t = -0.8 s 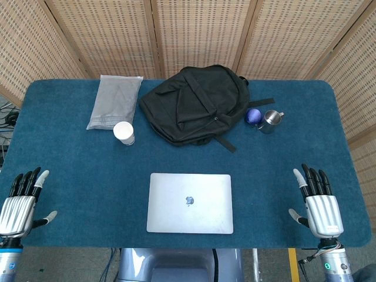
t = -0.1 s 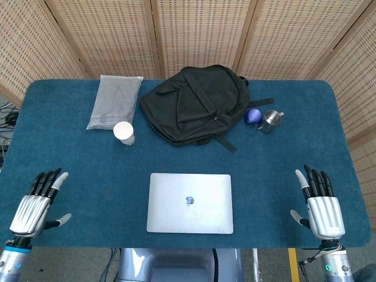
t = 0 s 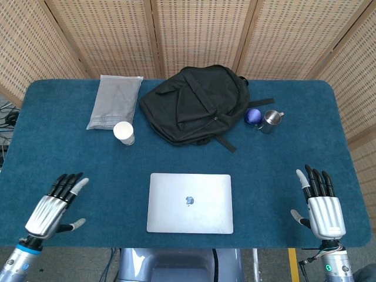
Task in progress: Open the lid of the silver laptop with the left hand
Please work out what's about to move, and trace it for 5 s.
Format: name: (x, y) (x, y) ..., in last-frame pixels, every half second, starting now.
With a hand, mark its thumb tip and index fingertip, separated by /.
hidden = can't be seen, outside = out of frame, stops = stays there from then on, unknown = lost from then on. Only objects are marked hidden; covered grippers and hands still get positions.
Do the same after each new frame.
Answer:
silver laptop: (190, 203) (190, 203) (190, 203) (190, 203) (190, 203) (191, 201) (192, 194) (187, 175) (184, 169) stops
left robot hand: (85, 220)/(88, 179) (136, 238)/(160, 213) (168, 241)/(198, 225) (184, 239)/(213, 225) (191, 237)/(219, 223) (196, 234)/(222, 219) (197, 226)/(222, 211) (192, 202)/(211, 183) (182, 190)/(199, 164) (180, 184)/(198, 156) (181, 177)/(198, 149)
right robot hand: (291, 210)/(297, 170) (292, 210)/(299, 169) (294, 208)/(302, 167) (296, 208)/(305, 166) (298, 207)/(308, 166) (299, 207)/(311, 165) (300, 206)/(312, 164) (299, 207)/(311, 164) (289, 209)/(294, 167) (266, 212)/(258, 183) (247, 207)/(231, 193)

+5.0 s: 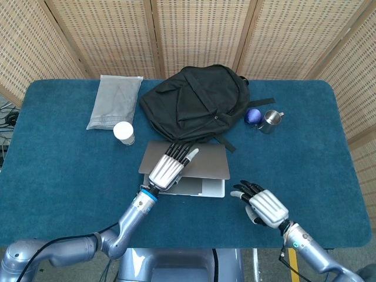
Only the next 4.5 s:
silver laptop: (184, 169) (184, 169) (184, 169) (184, 169) (184, 166) (185, 159) (185, 155) stops
left robot hand: (181, 177)/(198, 149) (180, 173)/(196, 145) (181, 169)/(197, 142) (181, 159)/(195, 132) (180, 145)/(193, 118) (179, 129)/(190, 102) (176, 120)/(186, 92) (177, 115)/(186, 87) (166, 116)/(176, 80) (89, 152)/(77, 105)
right robot hand: (247, 207)/(231, 193) (229, 208)/(214, 196) (225, 207)/(211, 195) (223, 208)/(209, 197) (220, 210)/(207, 199) (219, 209)/(205, 199) (219, 209)/(205, 199) (219, 210)/(206, 199) (232, 196)/(217, 180) (287, 194)/(293, 153)

